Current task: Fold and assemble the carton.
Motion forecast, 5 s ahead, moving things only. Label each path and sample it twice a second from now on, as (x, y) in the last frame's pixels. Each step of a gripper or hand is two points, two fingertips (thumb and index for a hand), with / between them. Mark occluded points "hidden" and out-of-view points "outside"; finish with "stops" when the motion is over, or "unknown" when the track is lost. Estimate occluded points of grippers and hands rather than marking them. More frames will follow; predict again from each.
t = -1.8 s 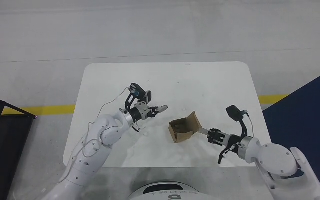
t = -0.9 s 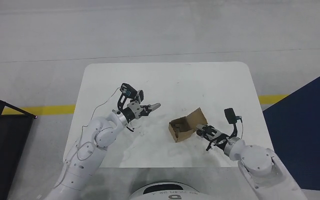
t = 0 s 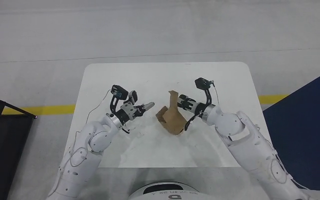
brown cardboard carton: (171, 117) (173, 112) (173, 112) (173, 112) (174, 113) (180, 115) (182, 116) (184, 116) (175, 99) (173, 96) (175, 97)
robot's left gripper: (135, 93)/(156, 107) (126, 94)/(147, 105) (130, 97)/(151, 108) (152, 103)/(164, 95) (162, 109)/(168, 94) (170, 111)/(174, 102) (174, 112)/(180, 101) (181, 105)/(182, 102) (171, 89)/(170, 86) (166, 84)/(163, 80) (169, 85)/(166, 81)
robot's right gripper: (175, 98)/(177, 99) (175, 96)/(175, 96) (168, 108)/(181, 110) (183, 109)/(193, 111) (191, 111)/(201, 114) (191, 112)/(202, 115) (192, 113)/(203, 116) (198, 110)/(205, 114) (218, 103)/(216, 107) (192, 120)/(205, 116) (191, 113)/(209, 107)

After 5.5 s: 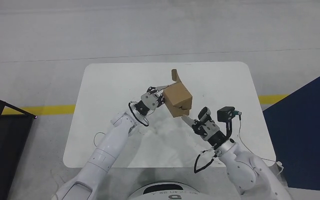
brown cardboard carton: (178, 97) (177, 97) (177, 96) (176, 95) (176, 95) (175, 94) (174, 92) (175, 92) (176, 107) (175, 110) (173, 112)
robot's left gripper: (171, 86)/(168, 82) (171, 85)/(167, 82) (170, 85)/(167, 81) (170, 85)/(166, 81) (170, 85)/(167, 81) (170, 84)/(167, 80) (168, 83)/(165, 79) (174, 83)/(175, 80) (173, 97)/(181, 84) (165, 103)/(171, 85) (179, 105)/(192, 90)
robot's right gripper: (181, 118)/(200, 109) (186, 109)/(203, 105) (180, 108)/(198, 104) (184, 102)/(202, 101) (177, 104)/(197, 101) (175, 104)/(196, 101) (185, 105)/(206, 103) (198, 103)/(214, 102) (195, 108)/(212, 107) (186, 110)/(205, 104) (196, 117)/(212, 112)

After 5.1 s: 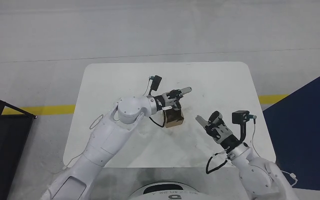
brown cardboard carton: (173, 113) (172, 112) (171, 112) (172, 111) (181, 112) (188, 118) (184, 119) (179, 119) stops
robot's left gripper: (179, 103)/(191, 87) (152, 103)/(160, 86) (139, 114)/(144, 97) (141, 112)/(144, 94) (142, 111)/(144, 94) (144, 115)/(157, 104) (159, 117)/(175, 110) (171, 118)/(180, 115) (168, 116)/(179, 115) (149, 117)/(169, 113) (154, 121)/(176, 120)
robot's right gripper: (195, 118)/(212, 113) (186, 114)/(199, 113) (178, 108)/(194, 107) (175, 110)/(186, 110) (188, 112)/(188, 112) (189, 118)/(200, 121) (197, 117)/(205, 121) (189, 118)/(195, 122) (187, 118)/(193, 122) (190, 116)/(196, 120) (186, 116)/(193, 120)

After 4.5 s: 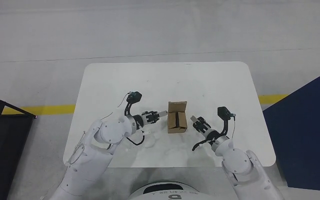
brown cardboard carton: (177, 119) (177, 119) (174, 118) (167, 116) (165, 115) (164, 116) (164, 117) (163, 116) (163, 116) (164, 117) (165, 119)
robot's left gripper: (149, 117)/(169, 113) (154, 121)/(176, 120) (164, 118)/(174, 119) (151, 115)/(168, 118) (135, 125)/(158, 130) (133, 125)/(157, 130) (131, 122)/(156, 125) (123, 118)/(147, 116) (126, 97)/(143, 87) (146, 99)/(164, 93) (146, 108)/(166, 110)
robot's right gripper: (190, 116)/(196, 120) (186, 116)/(193, 120) (187, 116)/(194, 120) (186, 106)/(196, 111) (177, 90)/(188, 93) (163, 95)/(174, 94) (171, 111)/(182, 108) (170, 114)/(180, 111) (166, 125)/(181, 117) (166, 133)/(183, 125) (165, 131)/(181, 124)

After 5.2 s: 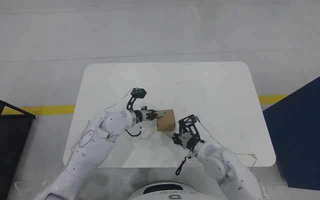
brown cardboard carton: (166, 120) (167, 123) (167, 122) (166, 121) (161, 122) (154, 122) (156, 125) (159, 128) (162, 129) stops
robot's left gripper: (146, 111)/(166, 114) (147, 113)/(167, 117) (147, 114)/(168, 119) (139, 107)/(160, 109) (129, 113)/(149, 114) (125, 119)/(145, 117) (127, 117)/(148, 116) (145, 108)/(166, 114) (145, 96)/(166, 101) (126, 121)/(149, 128) (131, 121)/(154, 127)
robot's right gripper: (164, 134)/(179, 126) (165, 133)/(179, 126) (169, 129)/(175, 126) (166, 129)/(178, 121) (162, 134)/(172, 117) (156, 134)/(163, 121) (154, 142)/(162, 128) (170, 130)/(180, 119) (173, 127)/(188, 120) (166, 128)/(178, 125) (167, 126)/(176, 125)

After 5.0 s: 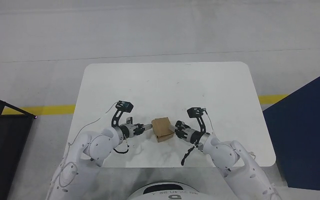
brown cardboard carton: (162, 129) (162, 129) (162, 129) (163, 128) (164, 127) (165, 126) (165, 126) (166, 126) stops
robot's left gripper: (131, 121)/(154, 127) (129, 124)/(152, 129) (133, 123)/(155, 128) (134, 121)/(156, 127) (135, 120)/(157, 126) (135, 119)/(157, 126) (132, 118)/(154, 124) (141, 117)/(162, 125) (141, 116)/(163, 124) (134, 114)/(156, 120) (128, 116)/(150, 121)
robot's right gripper: (167, 126)/(176, 125) (166, 126)/(174, 125) (164, 127)/(173, 125) (164, 127)/(173, 126) (164, 126)/(173, 125) (165, 127)/(173, 126) (166, 126)/(175, 124) (166, 126)/(175, 124) (165, 126)/(176, 123) (169, 120)/(184, 118) (170, 121)/(183, 119)

